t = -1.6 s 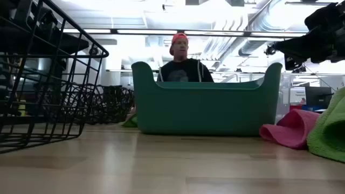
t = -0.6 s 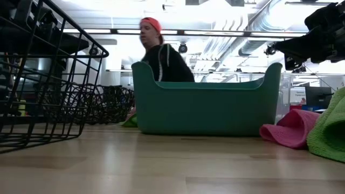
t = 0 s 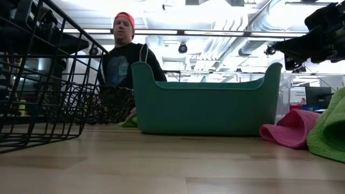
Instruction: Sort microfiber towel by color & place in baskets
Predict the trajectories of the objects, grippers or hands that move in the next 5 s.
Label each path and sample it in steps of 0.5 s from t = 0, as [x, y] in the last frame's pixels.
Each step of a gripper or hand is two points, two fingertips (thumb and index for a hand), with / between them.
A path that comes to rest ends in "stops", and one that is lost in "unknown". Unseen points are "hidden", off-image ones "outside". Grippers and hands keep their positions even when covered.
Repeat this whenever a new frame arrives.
hand on the left: outside outside [102, 64]/[97, 62] [142, 31]/[140, 23] [143, 28]/[142, 21] [133, 28]/[128, 22] [109, 19]/[96, 12] [128, 28]/[128, 24] [118, 10]/[119, 5] [124, 28]/[126, 24] outside
hand on the right: outside outside outside outside outside outside outside outside [149, 33]/[147, 23] [146, 26]/[141, 20] outside

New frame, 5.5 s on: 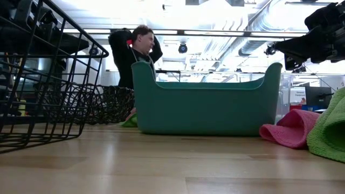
green microfiber towel 1: [332, 128] [332, 128] [332, 128] [332, 128] [332, 128] [332, 128] [323, 96] [277, 34] [255, 45] [247, 63] [239, 67]
right gripper: [274, 45]/[274, 47] [276, 22]/[275, 25] outside outside outside outside outside outside outside [245, 37]/[248, 38] [245, 39]/[248, 40]
hand on the left: outside outside outside outside outside outside [118, 19]/[115, 16] [114, 25]/[113, 20] [113, 30]/[112, 26] [111, 34]/[110, 30] [105, 36]/[104, 32]
hand on the right: outside outside outside outside outside outside [140, 29]/[134, 22] [135, 29]/[131, 25] [133, 33]/[131, 28] [133, 40]/[131, 33] [137, 42]/[137, 36]

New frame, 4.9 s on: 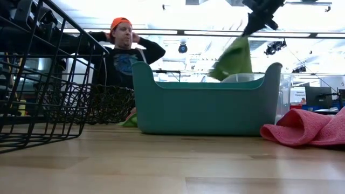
green microfiber towel 1: [234, 64] [259, 78] hidden hidden hidden hidden hidden hidden hidden hidden hidden
green microfiber towel 2: [148, 119] [148, 119] [148, 119] [148, 119] [148, 119] [148, 119] [156, 109] [187, 81] [243, 37] [244, 73] [260, 82]
right gripper: [241, 36]/[244, 37] [259, 51]/[261, 52] [246, 48]/[250, 53] [233, 45]/[239, 54] [214, 56]/[223, 66] [188, 88]/[200, 94] [175, 89]/[184, 92] [193, 53]/[196, 55] [238, 8]/[241, 9] [251, 58]/[254, 59] [267, 68]/[270, 68]
hand on the left: [112, 37]/[112, 33] [77, 32]/[73, 29] outside outside outside outside outside outside outside outside outside
hand on the right: [132, 40]/[131, 34] [157, 48]/[160, 43] outside outside outside outside outside outside outside outside outside

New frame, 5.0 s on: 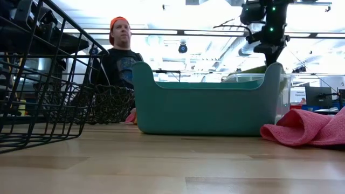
green microfiber towel 2: [260, 82] [260, 80] [261, 101] [264, 107] stops
green microfiber towel 3: hidden hidden hidden hidden hidden hidden hidden hidden hidden [177, 55] [216, 50]
pink microfiber towel 2: [141, 114] [141, 114] [141, 114] [141, 114] [141, 114] [141, 114] [141, 114] [141, 114] [141, 114] [152, 100] [144, 105]
clear plastic bin: [257, 100] [257, 100] [257, 100] [264, 100] stops
right gripper: [267, 68]/[270, 68] [256, 59]/[259, 60] [249, 85]/[252, 86] [249, 91]/[253, 92] [232, 60]/[239, 65] [189, 44]/[196, 54] [174, 92]/[190, 98] [170, 102]/[183, 105] [176, 88]/[182, 90] [180, 34]/[183, 36] [217, 11]/[220, 13]

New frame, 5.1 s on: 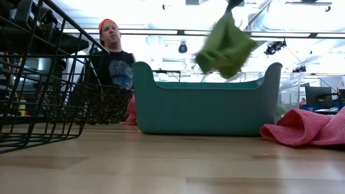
green microfiber towel 3: [225, 48] [247, 45] [251, 51] [262, 74] [269, 91] [270, 93] [271, 95] stops
right gripper: [226, 9]/[229, 11] [247, 5]/[250, 6] [252, 11]/[255, 12] [257, 39]/[260, 40] [256, 57]/[260, 59] [253, 46]/[258, 51] [250, 35]/[257, 43] [248, 28]/[256, 38] outside outside outside

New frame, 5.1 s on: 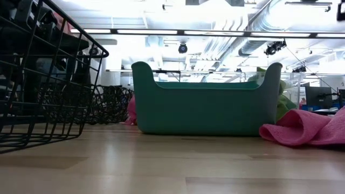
pink microfiber towel 1: [307, 128] [307, 128] [307, 128] [313, 124] [308, 72] [272, 23] [207, 61] [193, 84] hidden hidden hidden
teal plastic basket: [206, 106] [206, 106] [206, 106] [206, 106] [206, 106] [206, 106] [206, 106] [206, 106] [206, 106] [206, 106] [211, 92]
right gripper: outside outside outside outside outside outside [195, 26]/[198, 29] [188, 58]/[192, 60] [171, 65]/[179, 71] [152, 72]/[164, 82] [157, 86]/[170, 93]

